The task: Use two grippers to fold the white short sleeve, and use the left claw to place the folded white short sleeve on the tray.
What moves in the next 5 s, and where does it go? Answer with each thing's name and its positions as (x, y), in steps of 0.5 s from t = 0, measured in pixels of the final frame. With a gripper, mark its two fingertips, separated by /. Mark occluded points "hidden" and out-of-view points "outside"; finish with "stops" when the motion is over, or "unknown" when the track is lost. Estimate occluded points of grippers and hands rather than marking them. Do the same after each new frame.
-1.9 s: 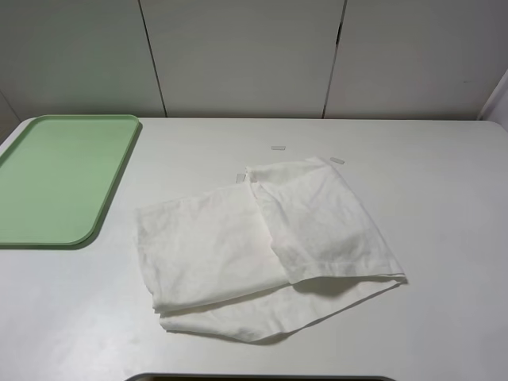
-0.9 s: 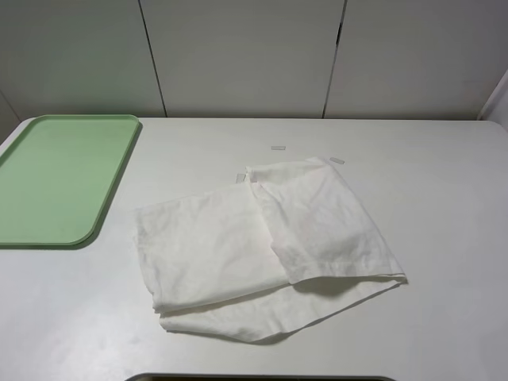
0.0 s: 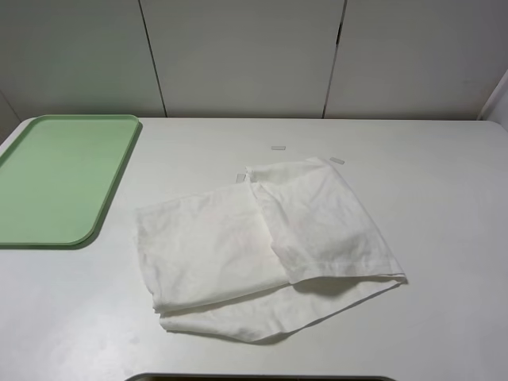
white short-sleeve shirt: (264, 251) (264, 251) (264, 251) (264, 251) (264, 251) (264, 251) (264, 251) (264, 251) (264, 251) (259, 250) (229, 248)
left gripper: outside outside outside outside (135, 160)/(94, 173) (169, 216)/(132, 233) (164, 248)/(125, 265) (171, 269)/(131, 290) (188, 257)/(157, 278) (173, 263)/(166, 267) (134, 235)/(128, 238)

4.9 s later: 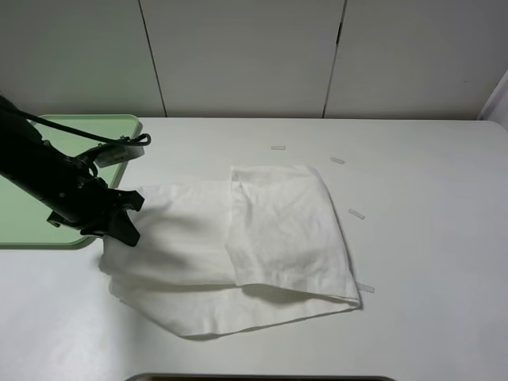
white short-sleeve shirt: (233, 249) (207, 242) (226, 247) (243, 249) (256, 249) (283, 252) (295, 257) (296, 260) stops
left gripper: (136, 241)/(130, 244) (123, 204)/(118, 207) (199, 194)/(194, 198) (242, 201)/(237, 204) (289, 207)/(284, 210) (364, 215)/(359, 218) (368, 211)/(363, 213) (374, 197)/(342, 199) (356, 201)/(318, 202) (331, 211)/(293, 209) (306, 217)/(270, 216)

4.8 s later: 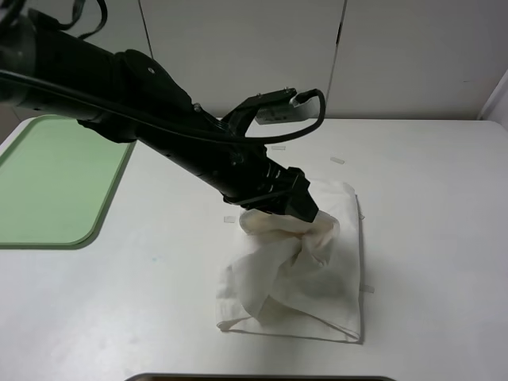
white short-sleeve shirt: (294, 262) (294, 262) (294, 262) (294, 260) (293, 257) (293, 258) (293, 258) (293, 258) (293, 258) (298, 263) (305, 272)
left gripper: (315, 217)/(279, 214) (293, 218)/(257, 219) (285, 215)/(255, 218) (320, 191)/(312, 194) (357, 164)/(345, 167) (332, 196)/(297, 190) (297, 246)/(267, 233) (311, 279)/(276, 262) (303, 281)/(272, 266) (326, 330)/(312, 322) (349, 340)/(338, 334)

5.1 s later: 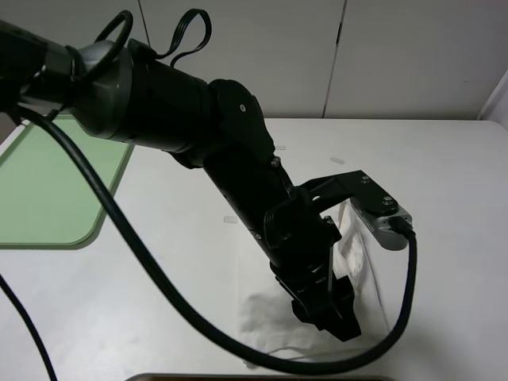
white short-sleeve shirt: (307, 274) (307, 275) (307, 275) (307, 275) (307, 275) (309, 275) (296, 264) (244, 238) (159, 197) (106, 173) (69, 165)
left gripper: (352, 337)/(341, 331) (362, 303)/(324, 292) (309, 284)/(272, 276) (256, 265)/(221, 261) (260, 256)/(227, 255) (279, 251)/(257, 255) (264, 232)/(252, 236) (213, 208)/(209, 212) (134, 178)/(130, 181) (82, 157)/(78, 160) (47, 152)/(42, 155)

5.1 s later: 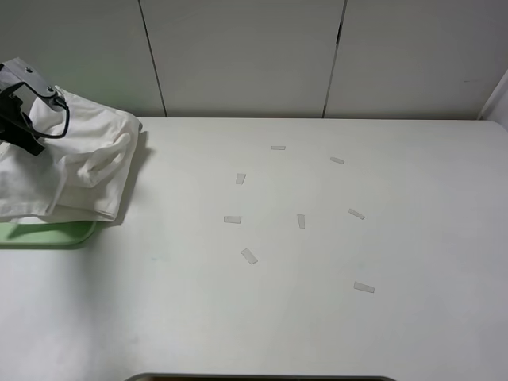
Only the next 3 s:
left gripper: (41, 152)/(37, 155) (40, 139)/(26, 141) (39, 127)/(16, 128) (57, 84)/(35, 93) outside outside outside

